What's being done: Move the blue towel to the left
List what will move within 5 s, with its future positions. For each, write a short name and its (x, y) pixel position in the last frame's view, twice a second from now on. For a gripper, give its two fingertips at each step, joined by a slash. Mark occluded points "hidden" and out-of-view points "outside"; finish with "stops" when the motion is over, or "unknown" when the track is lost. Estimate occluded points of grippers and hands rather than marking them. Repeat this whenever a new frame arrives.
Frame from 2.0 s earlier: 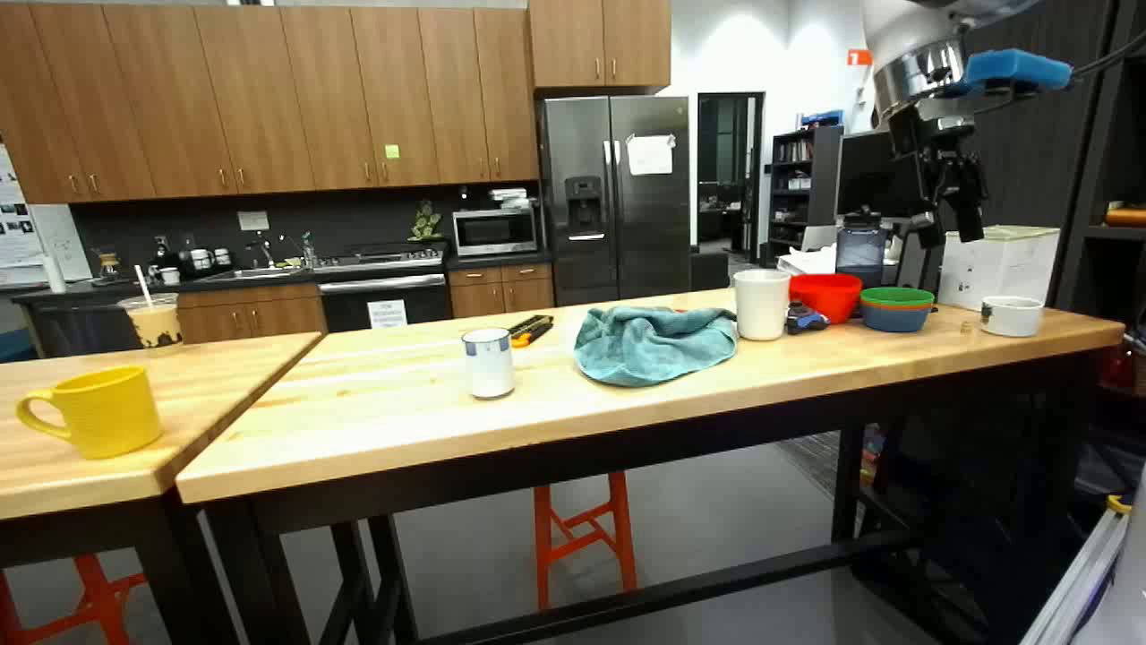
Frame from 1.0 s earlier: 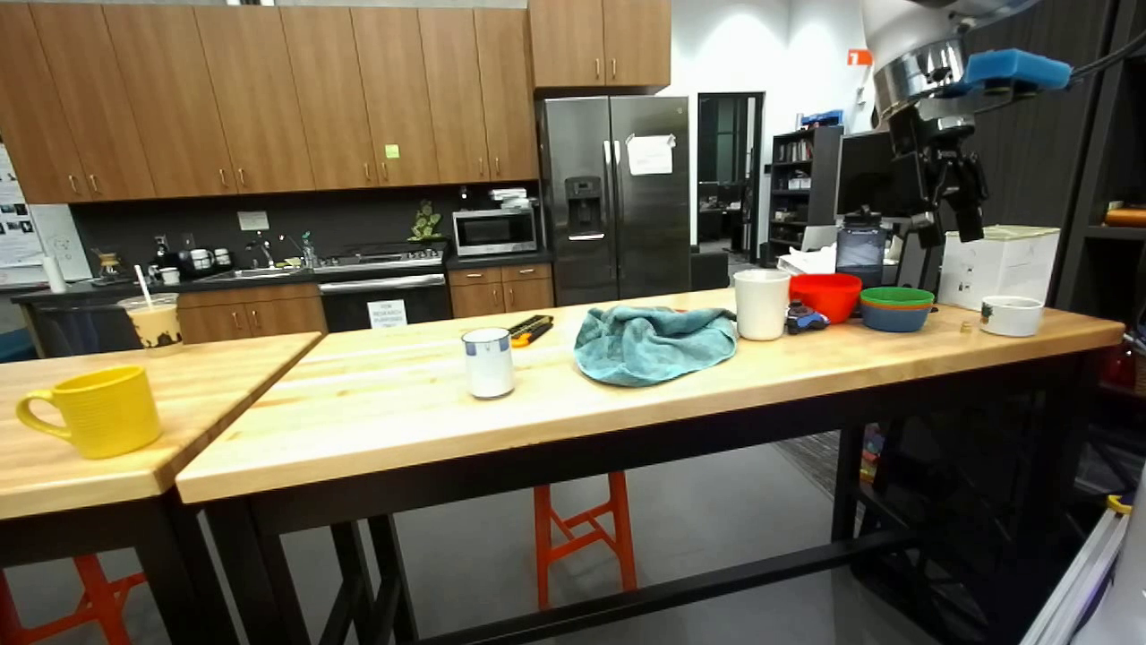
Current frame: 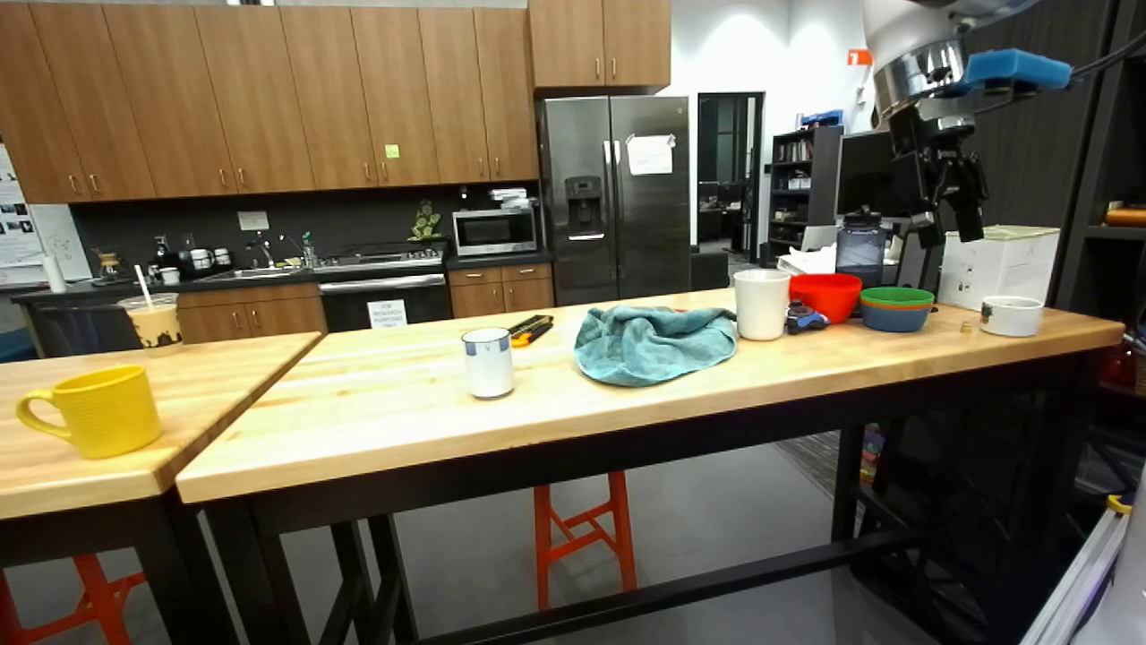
gripper: (970, 243)/(934, 249) (969, 244)/(933, 250) (937, 254)/(906, 261) (867, 263)/(845, 271) (817, 289)/(803, 303) (799, 338)/(797, 366) (794, 358)/(805, 400) (795, 350)/(807, 395) (787, 347)/(798, 392) (714, 288)/(714, 333) (667, 294)/(662, 338)

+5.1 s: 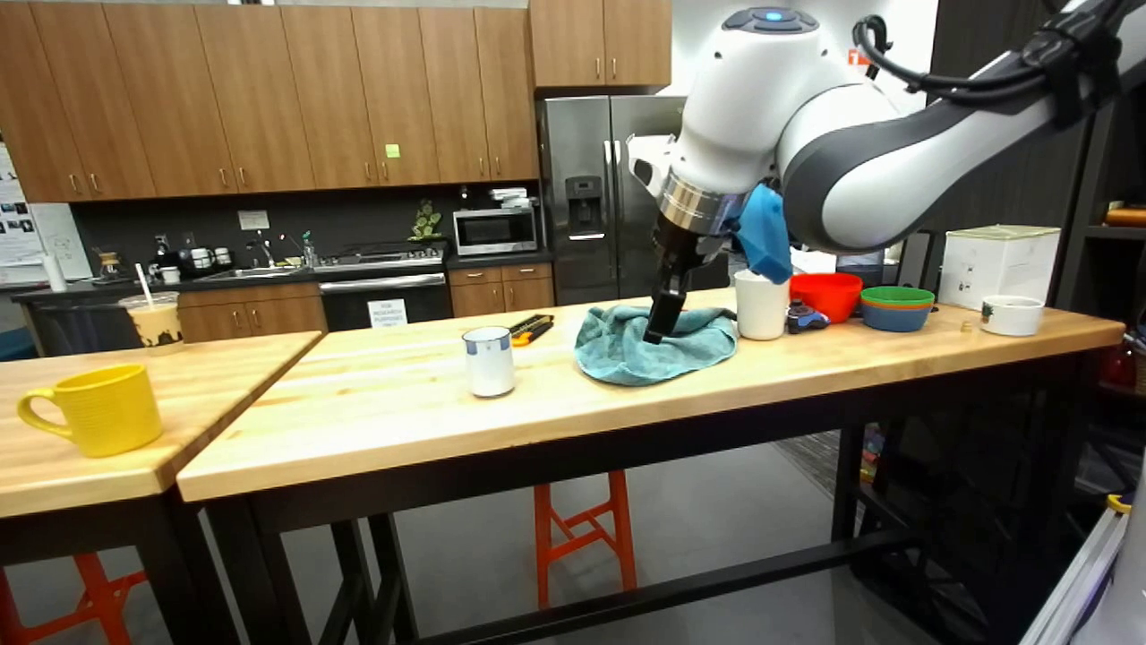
gripper: (658, 294)/(651, 339) (649, 286)/(641, 334) (653, 306)/(647, 356) (653, 307)/(647, 356) (653, 314)/(646, 365) (645, 303)/(635, 354) (634, 316)/(622, 369) (630, 323)/(618, 376) (633, 337)/(622, 391) (634, 333)/(623, 387) (623, 329)/(613, 375)

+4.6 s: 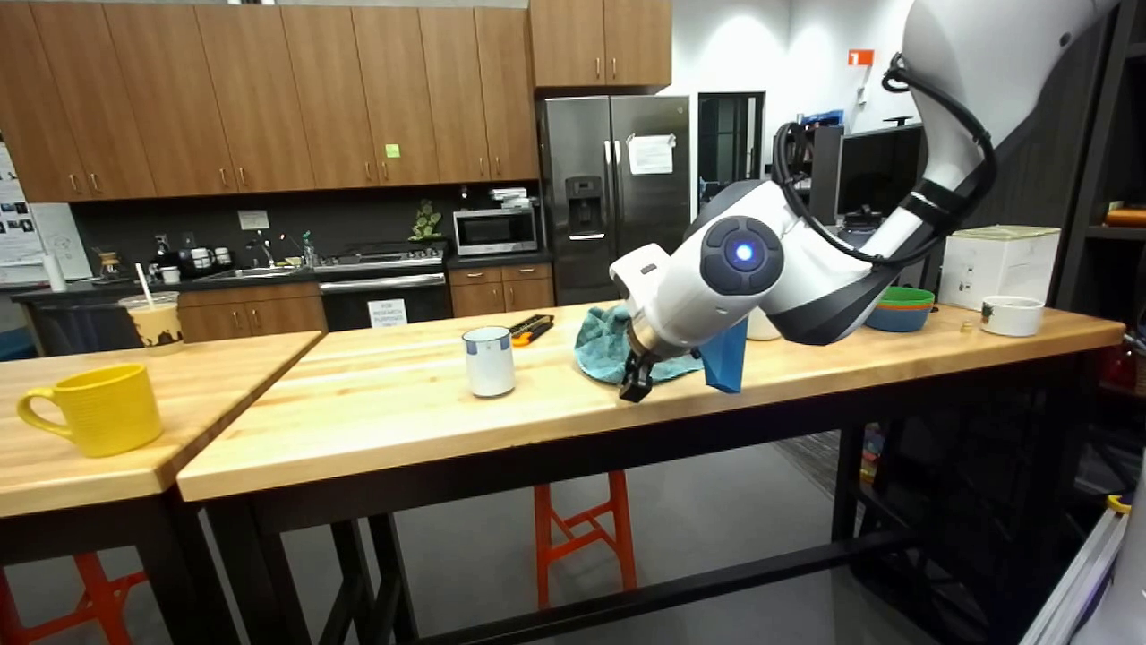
gripper: (633, 329)/(621, 383) (620, 333)/(611, 373) (613, 355)/(611, 365) (608, 350)/(608, 350) (581, 300)/(581, 301) (591, 332)/(590, 333) (608, 345)/(608, 357) (613, 331)/(612, 370) (622, 331)/(619, 380) (633, 343)/(630, 395) (634, 346)/(632, 398)

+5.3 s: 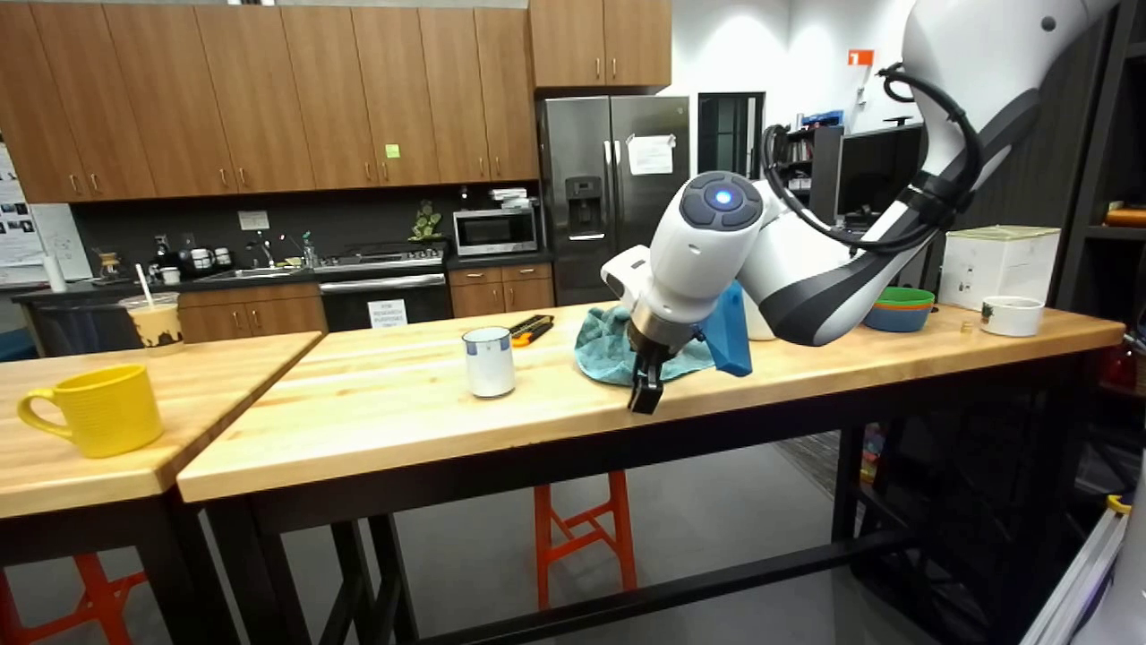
blue towel: (654, 344) (654, 344) (654, 344) (654, 344) (654, 344) (654, 344) (653, 344) (651, 342) (646, 335) (633, 344) (615, 356)
gripper: (634, 352)/(633, 403) (628, 342)/(628, 394) (622, 333)/(622, 385) (626, 334)/(621, 387) (622, 340)/(618, 387) (617, 362)/(616, 388) (615, 383)/(615, 385) (612, 359)/(612, 360) (581, 331)/(581, 332) (537, 352)/(537, 353) (496, 377)/(496, 379)

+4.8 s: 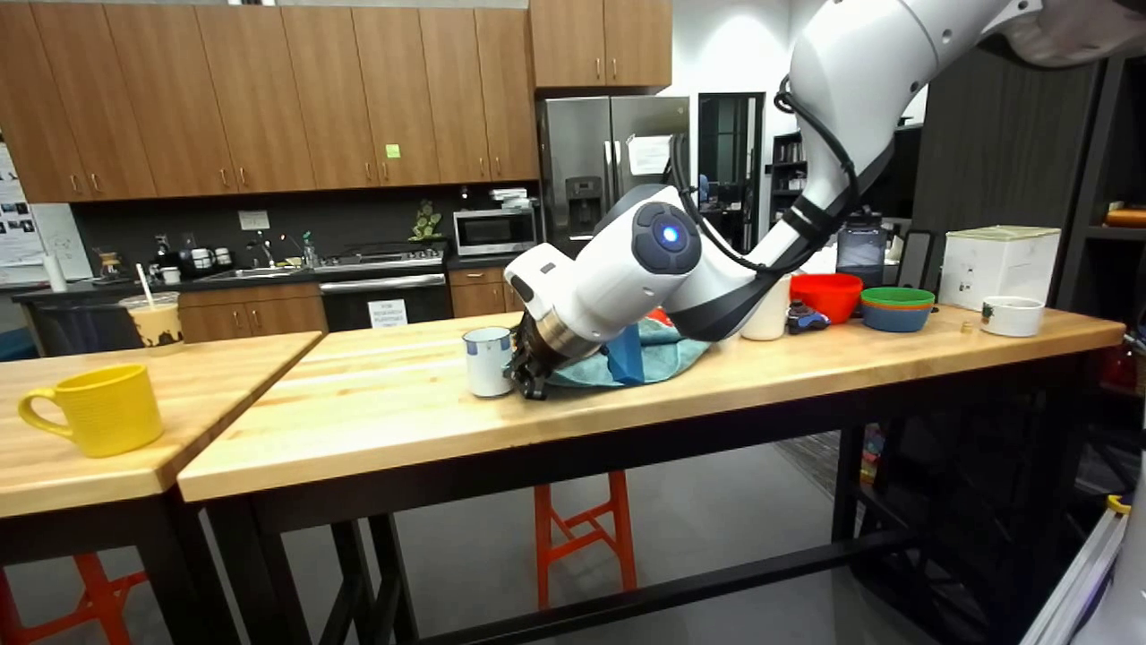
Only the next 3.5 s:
blue towel: (621, 353) (605, 361) (595, 365) (605, 362) (606, 349) (604, 347) (605, 354) (605, 361)
gripper: (509, 370)/(509, 372) (485, 384)/(485, 385) (503, 383)/(503, 401) (544, 340)/(543, 383) (583, 285)/(574, 328) (621, 230)/(607, 265) (644, 212)/(630, 245) (669, 183)/(652, 215)

